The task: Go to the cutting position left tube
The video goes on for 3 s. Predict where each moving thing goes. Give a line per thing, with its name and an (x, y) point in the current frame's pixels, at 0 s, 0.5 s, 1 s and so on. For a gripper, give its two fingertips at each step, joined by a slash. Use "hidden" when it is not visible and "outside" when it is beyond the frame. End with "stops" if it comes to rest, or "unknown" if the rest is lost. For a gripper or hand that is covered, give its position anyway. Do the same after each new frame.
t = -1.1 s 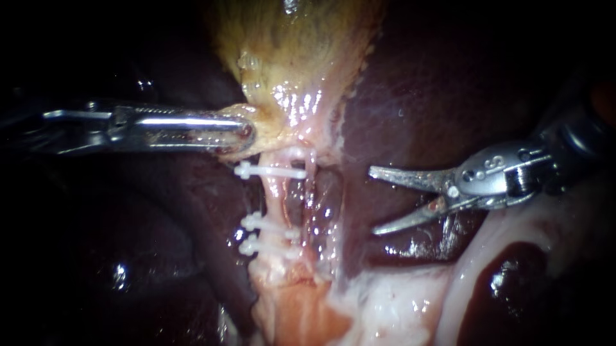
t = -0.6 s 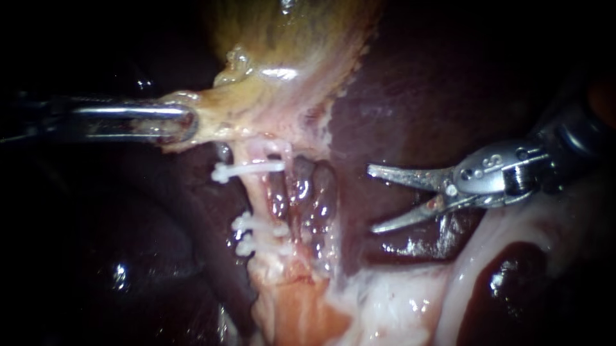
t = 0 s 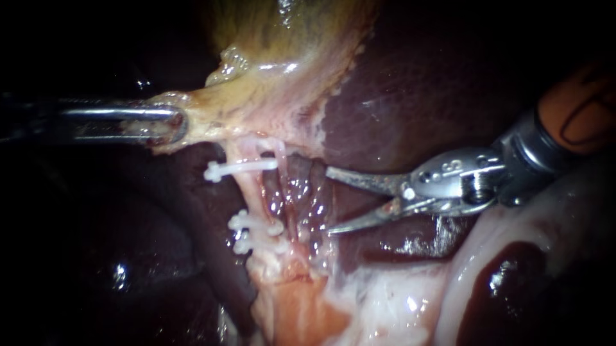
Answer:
right gripper: (326, 171)/(327, 232) (289, 180)/(286, 237) (273, 179)/(267, 232) (265, 175)/(253, 221) (248, 182)/(226, 222) (215, 184)/(202, 227) (189, 191)/(190, 240)

